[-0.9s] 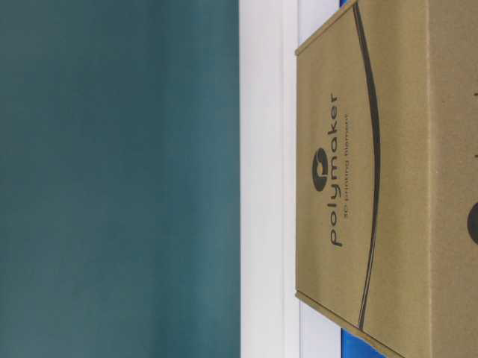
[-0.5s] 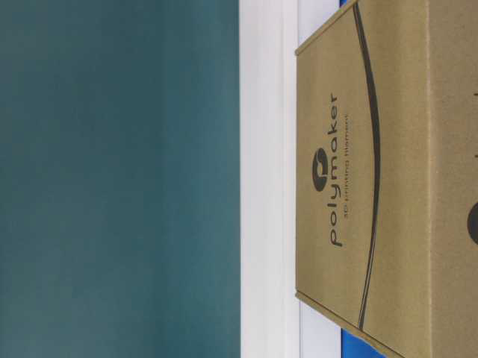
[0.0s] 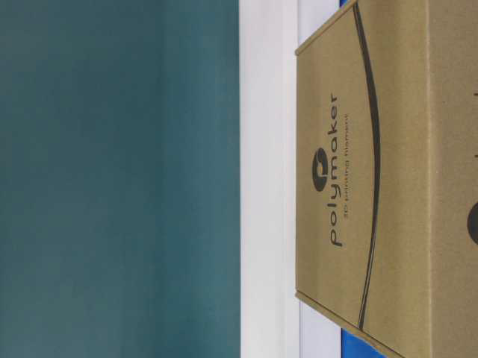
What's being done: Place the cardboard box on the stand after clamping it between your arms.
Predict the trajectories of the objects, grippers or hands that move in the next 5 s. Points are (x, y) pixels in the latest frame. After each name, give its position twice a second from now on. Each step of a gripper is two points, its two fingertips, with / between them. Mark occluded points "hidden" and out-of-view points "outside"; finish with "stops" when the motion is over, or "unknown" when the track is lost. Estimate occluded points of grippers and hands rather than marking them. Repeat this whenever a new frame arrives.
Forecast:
brown cardboard box: (415, 176) (415, 176) (415, 176) (415, 176) (397, 175) (291, 172) (163, 169) (179, 163) (199, 165) (204, 168) (207, 168)
left gripper: outside outside outside (360, 318)/(375, 325) (341, 314)/(356, 323) (235, 313)/(250, 328) (136, 310)/(146, 326) (160, 306)/(172, 324) (183, 294)/(196, 319) (187, 280)/(199, 292) (200, 274)/(213, 286)
right gripper: outside outside outside (360, 24)/(373, 15) (346, 25)/(359, 16) (258, 18)/(271, 5) (146, 18)/(156, 3) (161, 25)/(171, 9) (182, 48)/(193, 29) (206, 65)/(221, 38) (202, 74)/(214, 57)

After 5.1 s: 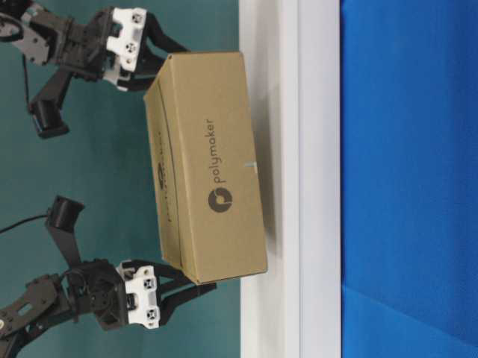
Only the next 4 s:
brown cardboard box: (208, 168) (219, 172) (229, 172) (233, 173) (234, 174) (237, 179) stops
left gripper: (203, 273)/(217, 285) (209, 278)/(221, 288) (214, 275)/(226, 283) (213, 271)/(225, 277) (213, 274)/(226, 279) (214, 309)/(223, 312) (115, 326)/(137, 329) (56, 346)/(72, 357) outside
right gripper: (200, 76)/(212, 63) (215, 81)/(228, 65) (228, 80)/(242, 65) (237, 78)/(251, 65) (239, 80)/(254, 65) (228, 56)/(239, 42) (158, 34)/(166, 20) (94, 14)/(102, 2) outside

